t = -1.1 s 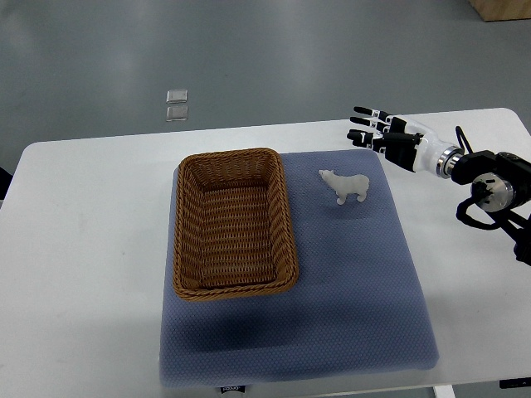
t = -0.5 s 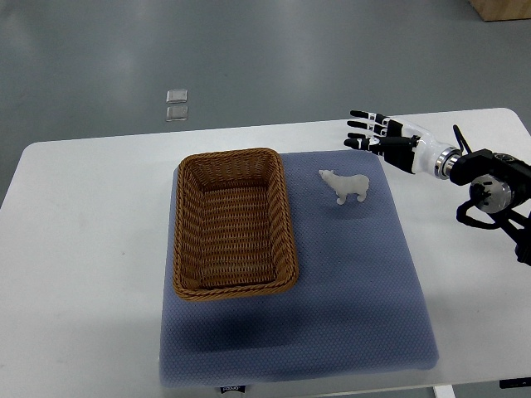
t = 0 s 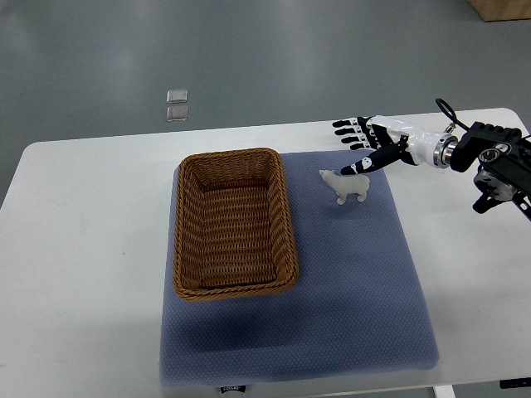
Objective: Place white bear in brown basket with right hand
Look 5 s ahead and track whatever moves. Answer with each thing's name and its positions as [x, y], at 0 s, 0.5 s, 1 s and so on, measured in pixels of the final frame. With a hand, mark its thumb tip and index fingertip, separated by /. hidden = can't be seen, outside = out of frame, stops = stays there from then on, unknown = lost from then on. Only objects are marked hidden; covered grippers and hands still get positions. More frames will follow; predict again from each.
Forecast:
white toy bear: [346, 186] [346, 186] [346, 186] [346, 186] [337, 180] [313, 164] [290, 149] [241, 171] [233, 196] [221, 194] [221, 194]
black and white robot hand: [342, 172]/[334, 124] [352, 185]/[335, 136] [349, 196]/[334, 148] [347, 193]/[331, 155] [338, 187]/[323, 155] [317, 173]/[302, 145] [295, 158]/[281, 134] [248, 181]/[232, 157] [240, 201]/[219, 178] [250, 179]/[231, 121] [274, 160]/[265, 117]

